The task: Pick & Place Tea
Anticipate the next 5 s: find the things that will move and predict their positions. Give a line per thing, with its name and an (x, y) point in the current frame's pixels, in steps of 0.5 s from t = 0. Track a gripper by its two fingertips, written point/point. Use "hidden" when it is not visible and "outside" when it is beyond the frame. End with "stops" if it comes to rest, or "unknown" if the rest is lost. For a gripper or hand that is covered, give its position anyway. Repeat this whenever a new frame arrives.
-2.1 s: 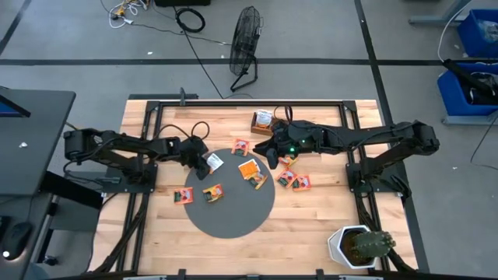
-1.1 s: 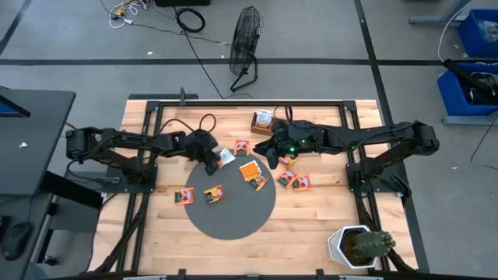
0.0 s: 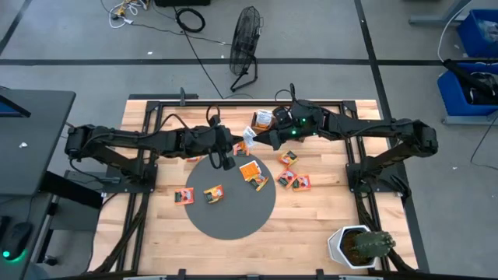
white and orange tea packet: (248, 137) (249, 136) (252, 132) (262, 120) stops
robot's left gripper: (243, 138)/(243, 138) (245, 137)/(245, 137) (239, 138)/(240, 140) (221, 135)/(223, 138) (216, 132)/(217, 135) (217, 137)/(218, 140) (217, 137)/(218, 140) (217, 137)/(218, 140) (218, 136)/(219, 138) (216, 129)/(217, 132) (194, 131)/(196, 133)
robot's right gripper: (253, 138)/(255, 136) (253, 136)/(253, 136) (254, 130)/(254, 130) (265, 121)/(265, 121) (265, 118)/(265, 118) (266, 117)/(266, 117) (265, 122)/(265, 122) (265, 118)/(265, 117) (268, 113)/(270, 106) (282, 129)/(285, 121) (283, 162)/(286, 155)

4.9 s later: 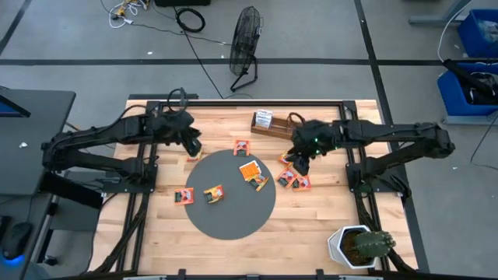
robot's left gripper: (199, 132)/(200, 134) (196, 135)/(201, 141) (202, 138)/(208, 146) (203, 139)/(209, 146) (204, 142)/(210, 149) (205, 144)/(211, 150) (208, 142)/(214, 148) (218, 140)/(224, 146) stops
robot's right gripper: (285, 160)/(288, 153) (282, 168)/(286, 164) (298, 161)/(305, 159) (293, 156)/(300, 155) (292, 154)/(298, 152) (293, 160)/(299, 159) (298, 159)/(298, 159) (285, 145)/(285, 145) (288, 156)/(297, 152) (284, 156)/(293, 152) (285, 157)/(287, 156)

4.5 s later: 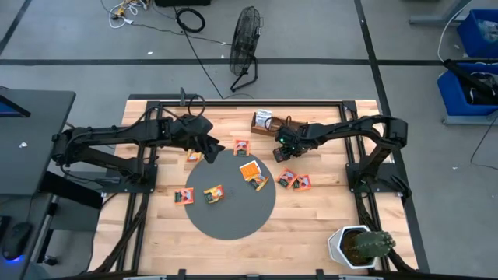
yellow tea packet: hidden hidden hidden hidden (244, 129) (241, 128) (239, 129) (241, 132) (243, 135) (246, 138) (248, 138)
robot's left gripper: (219, 142)/(224, 148) (219, 142)/(224, 148) (219, 142)/(225, 147) (228, 135)/(233, 137) (232, 134)/(237, 135) (232, 134)/(237, 135) (234, 135)/(239, 136) (234, 136)/(237, 137) (235, 137)/(235, 137) (241, 142)/(241, 142) (243, 141)/(243, 141)
robot's right gripper: (284, 156)/(293, 152) (285, 157)/(287, 156) (284, 161)/(284, 161) (267, 141)/(267, 141) (248, 133)/(248, 133) (243, 133)/(243, 133) (241, 134)/(241, 134) (243, 136)/(243, 136) (246, 139)/(247, 136) (251, 136)/(252, 125) (254, 139)/(255, 131)

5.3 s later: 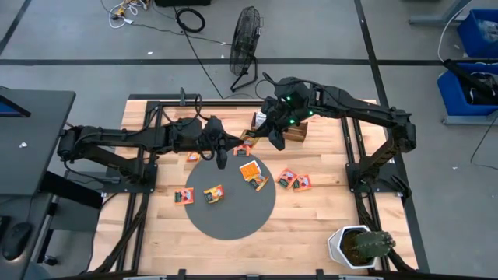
yellow tea packet: (249, 138) (265, 127) (275, 117) (279, 116) (279, 118) stops
robot's left gripper: (243, 141)/(243, 141) (238, 143)/(239, 146) (231, 143)/(232, 146) (231, 145)/(232, 148) (231, 145)/(232, 148) (230, 146)/(232, 148) (215, 146)/(217, 148) (192, 145)/(195, 146) (185, 150)/(190, 150) (184, 154)/(193, 153) (184, 157)/(192, 158)
robot's right gripper: (255, 136)/(255, 134) (268, 123)/(268, 123) (282, 114)/(282, 114) (286, 112)/(286, 112) (285, 117)/(285, 117) (285, 118)/(286, 116) (285, 118)/(289, 110) (284, 119)/(289, 112) (267, 137)/(272, 131) (264, 143)/(269, 137) (264, 143)/(269, 137)

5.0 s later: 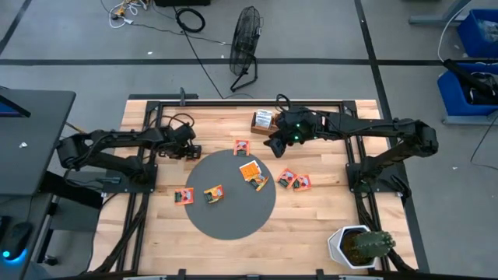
yellow tea packet: (194, 154) hidden (202, 144) (208, 138) (214, 132) (218, 130) (221, 128) (239, 124) (267, 121) (278, 120) (279, 121)
robot's left gripper: (184, 157)/(192, 158) (188, 156)/(189, 157) (199, 147)/(199, 147) (209, 127)/(210, 128) (212, 130)/(213, 130) (215, 129)/(215, 129) (214, 128)/(216, 130) (209, 131)/(212, 135) (210, 140)/(213, 145) (212, 147)/(214, 151) (213, 147)/(216, 151)
robot's right gripper: (264, 143)/(269, 137) (264, 142)/(269, 136) (258, 137)/(263, 133) (236, 123)/(242, 118) (222, 126)/(228, 122) (221, 128)/(226, 124) (224, 127)/(224, 127) (264, 114)/(264, 114) (281, 117)/(281, 117) (285, 117)/(285, 117) (285, 121)/(285, 121)

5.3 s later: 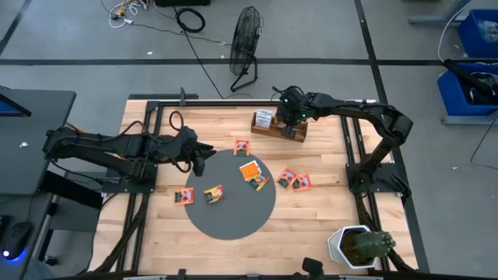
robot's left gripper: (214, 147)/(216, 151) (213, 149)/(216, 152) (201, 157)/(204, 160) (186, 178)/(190, 184) (184, 183)/(190, 192) (186, 186)/(188, 197) (189, 184)/(190, 196) (190, 189)/(191, 195) (191, 192)/(191, 192) (186, 188)/(188, 192) (186, 185)/(189, 197)
robot's right gripper: (285, 121)/(285, 121) (284, 120)/(285, 117) (278, 114)/(281, 109) (260, 117)/(263, 112) (246, 144)/(248, 138) (244, 152)/(246, 146) (242, 156)/(245, 150) stops

